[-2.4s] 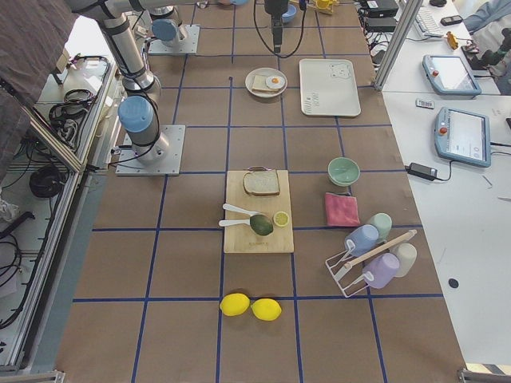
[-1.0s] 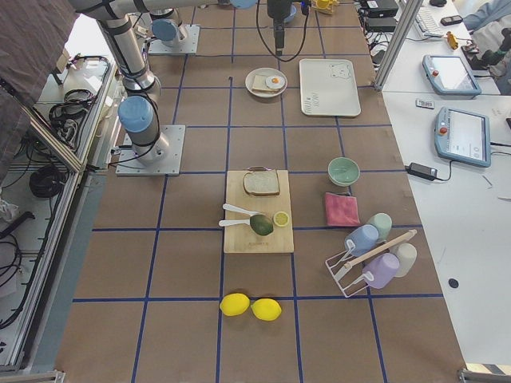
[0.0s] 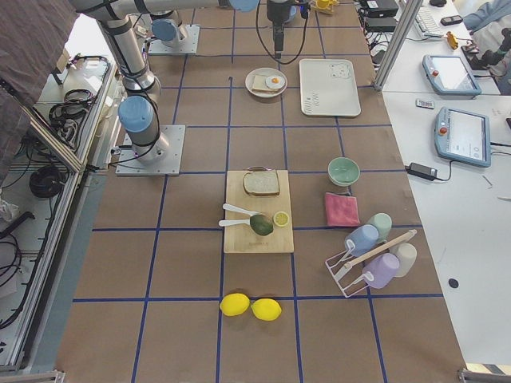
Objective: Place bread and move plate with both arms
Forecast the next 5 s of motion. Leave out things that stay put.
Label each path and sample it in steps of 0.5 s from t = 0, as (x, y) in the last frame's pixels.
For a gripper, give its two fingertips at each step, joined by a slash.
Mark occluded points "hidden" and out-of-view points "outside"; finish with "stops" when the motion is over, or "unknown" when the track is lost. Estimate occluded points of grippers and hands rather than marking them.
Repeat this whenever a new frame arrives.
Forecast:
bread slice with brown crust: (261, 184) (261, 184) (261, 184) (261, 184) (261, 184) (261, 184) (261, 184) (261, 184) (261, 184) (267, 176) (277, 165)
robot's right gripper: (277, 43)/(278, 58) (277, 49)/(277, 65) (273, 96)/(270, 111) (261, 138)/(259, 150) (258, 158)/(259, 168) (257, 164)/(258, 172) (256, 166)/(258, 172) (255, 169)/(257, 175) (254, 173)/(255, 178) (254, 175)/(254, 176) (256, 173)/(256, 174)

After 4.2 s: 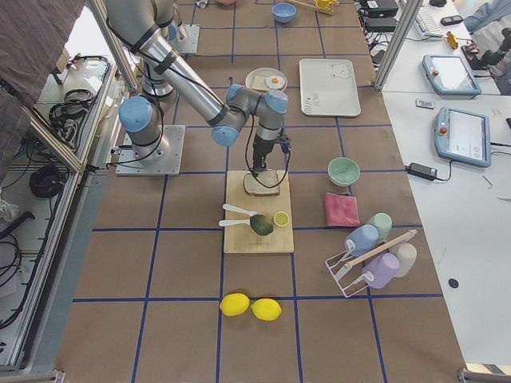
bread slice with brown crust: (261, 184) (271, 172) (280, 161) (288, 148) (284, 122) (279, 96) (275, 77) (269, 78) stops
robot's right gripper: (254, 173)/(255, 177) (254, 175)/(254, 175) (261, 168)/(261, 169) (284, 135)/(284, 136) (294, 89)/(294, 89) (281, 74)/(281, 74) (270, 67)/(270, 67) (263, 68)/(263, 68) (263, 67)/(263, 68) (262, 68)/(262, 68) (266, 65)/(265, 68)

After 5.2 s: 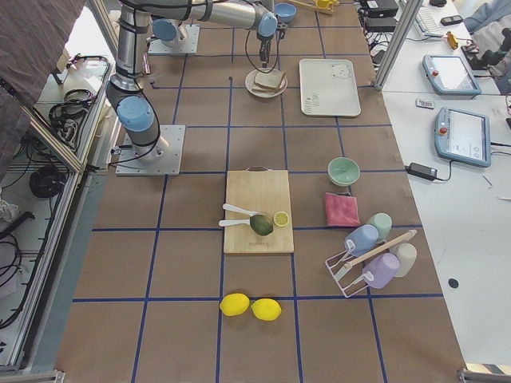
bread slice with brown crust: (269, 79) (269, 79) (269, 79) (269, 79) (269, 79) (269, 79) (271, 78) (272, 78) (275, 76) (285, 72) (294, 67)
round white plate: (266, 82) (266, 82) (266, 82) (266, 82) (266, 82) (266, 82) (267, 82) (269, 82) (272, 81) (281, 76) (290, 71)
pale bread slice: (264, 84) (264, 84) (264, 84) (264, 84) (264, 84) (264, 84) (266, 84) (268, 84) (271, 83) (281, 78) (290, 73)
robot's left gripper: outside outside outside (279, 9)/(279, 18) (281, 39)/(280, 46) (278, 56)/(277, 62) (276, 65)/(275, 72) (275, 69)/(274, 74) (276, 72)/(276, 72) (281, 66)/(281, 66) (291, 58)/(291, 58)
robot's right gripper: (267, 64)/(265, 68) (278, 57)/(278, 67) (286, 55)/(290, 68) (276, 42)/(282, 56) (277, 36)/(282, 51) (280, 40)/(285, 55) (281, 45)/(286, 59) (281, 45)/(286, 59) (283, 45)/(288, 59) stops

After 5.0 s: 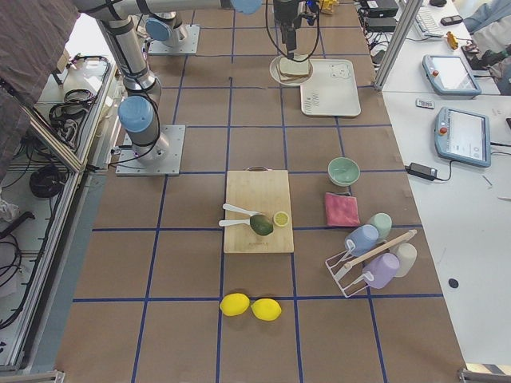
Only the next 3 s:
bread slice with brown crust: (295, 67) (309, 70) (320, 74) (321, 78) (323, 83) stops
round white plate: (291, 70) (305, 73) (317, 77) (319, 82) (321, 86) stops
pale bread slice: (291, 73) (305, 76) (317, 79) (318, 84) (320, 88) stops
robot's left gripper: (292, 57)/(292, 58) (312, 56)/(312, 56) (322, 64)/(322, 65) (324, 69)/(324, 70) (325, 63)/(324, 66) (318, 31)/(317, 39) outside/(296, 4)

